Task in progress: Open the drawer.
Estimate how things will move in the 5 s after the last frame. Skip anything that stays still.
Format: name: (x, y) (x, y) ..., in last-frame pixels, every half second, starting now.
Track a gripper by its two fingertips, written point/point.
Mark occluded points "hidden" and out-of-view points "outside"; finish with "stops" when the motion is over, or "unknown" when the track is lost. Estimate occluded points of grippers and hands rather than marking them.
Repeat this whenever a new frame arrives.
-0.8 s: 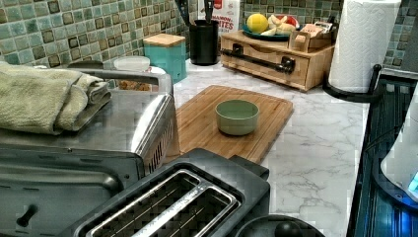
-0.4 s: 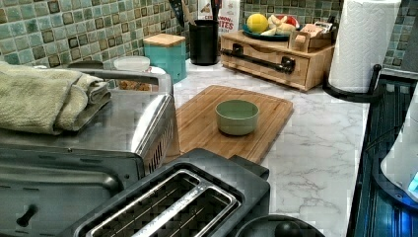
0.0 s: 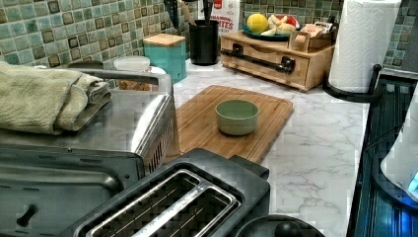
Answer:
black robot gripper: (176, 28)/(206, 21) (190, 40)/(219, 36) (203, 45)/(230, 40) (217, 38)/(239, 28) (222, 38)/(242, 27) (225, 41)/(244, 28) (228, 46)/(247, 33) (232, 55)/(251, 42) (236, 66)/(254, 53) (239, 77)/(256, 63) (243, 85)/(259, 71)

